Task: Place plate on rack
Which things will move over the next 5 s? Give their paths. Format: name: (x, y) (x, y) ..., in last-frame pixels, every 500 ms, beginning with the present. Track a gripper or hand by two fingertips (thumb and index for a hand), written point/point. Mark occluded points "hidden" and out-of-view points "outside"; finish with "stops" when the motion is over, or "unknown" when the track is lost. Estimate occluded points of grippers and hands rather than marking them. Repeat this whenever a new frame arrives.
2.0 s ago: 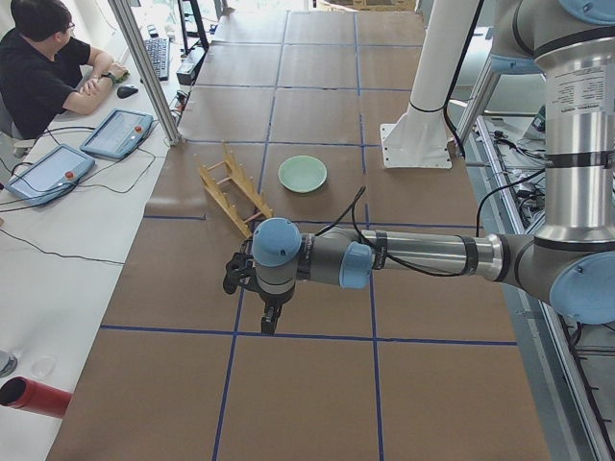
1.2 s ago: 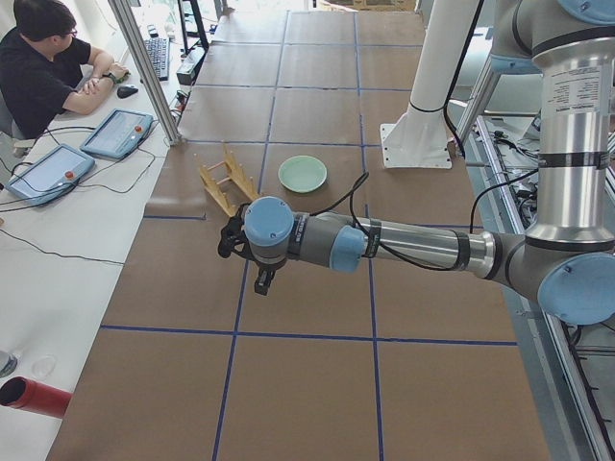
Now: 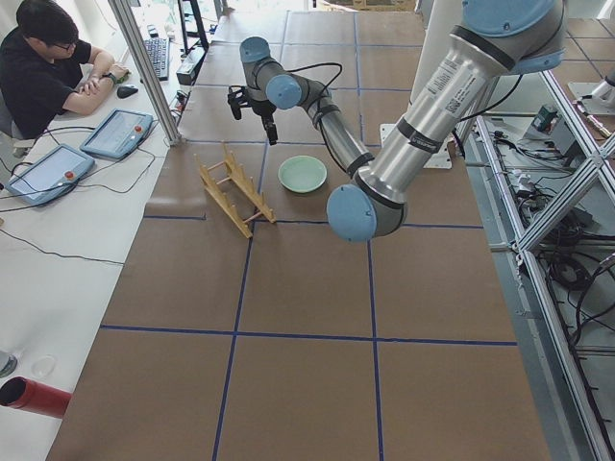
light green plate: (303, 174) (303, 174) (303, 174) (303, 174) (303, 174) (300, 166) (297, 157) (281, 132) (255, 109) (230, 111) (204, 113)
robot gripper: (273, 145)/(275, 141) (284, 149)/(286, 145) (292, 152)/(294, 149) (294, 157)/(295, 153) (296, 161)/(297, 157) (293, 151)/(294, 147) (290, 139)/(291, 136) (277, 113)/(278, 110) (255, 91)/(256, 88) (233, 97)/(233, 95) (211, 104)/(210, 101)
human hand on the left: (95, 83)/(99, 90) (107, 76)/(114, 82) (114, 71)/(124, 77) stops

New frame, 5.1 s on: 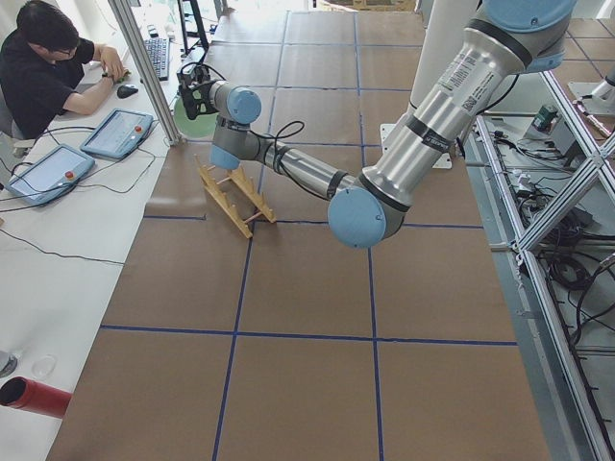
light green plate: (197, 113) (200, 125) (203, 136) (207, 141) (211, 146) (213, 149) stops
robot gripper: (205, 106)/(203, 103) (209, 119)/(207, 116) (214, 131)/(212, 128) (218, 137)/(216, 133) (222, 142)/(220, 139) (224, 156)/(222, 152) (226, 174)/(224, 168) (227, 199)/(226, 194) (229, 252)/(229, 247) (230, 305)/(232, 300) (232, 331)/(235, 326)

